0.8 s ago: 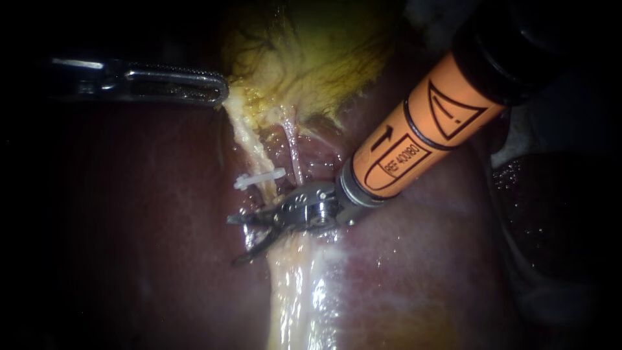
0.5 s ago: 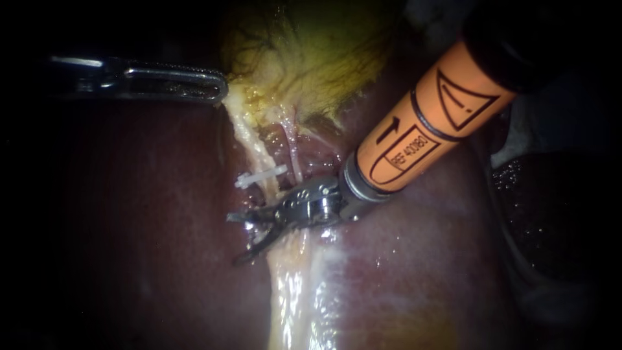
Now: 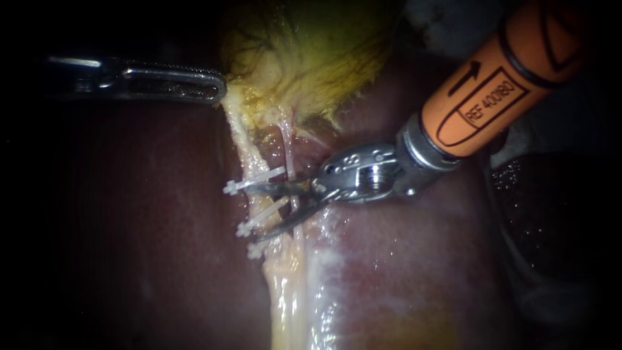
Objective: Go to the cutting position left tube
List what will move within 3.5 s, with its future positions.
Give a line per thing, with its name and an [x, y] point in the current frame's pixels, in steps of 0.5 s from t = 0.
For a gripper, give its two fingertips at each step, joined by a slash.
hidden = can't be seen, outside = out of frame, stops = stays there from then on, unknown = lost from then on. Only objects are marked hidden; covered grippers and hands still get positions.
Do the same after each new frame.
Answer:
pale duct with white clips: [257, 183] [256, 183] [256, 183] [256, 183] [254, 183] [252, 183] [250, 184] [244, 181]
right gripper: [240, 190]/[251, 241] [269, 190]/[277, 230] [276, 183]/[284, 211] [272, 179]/[278, 202] [251, 185]/[261, 212] [227, 194]/[242, 225] [202, 202]/[224, 238] [189, 192]/[211, 234]

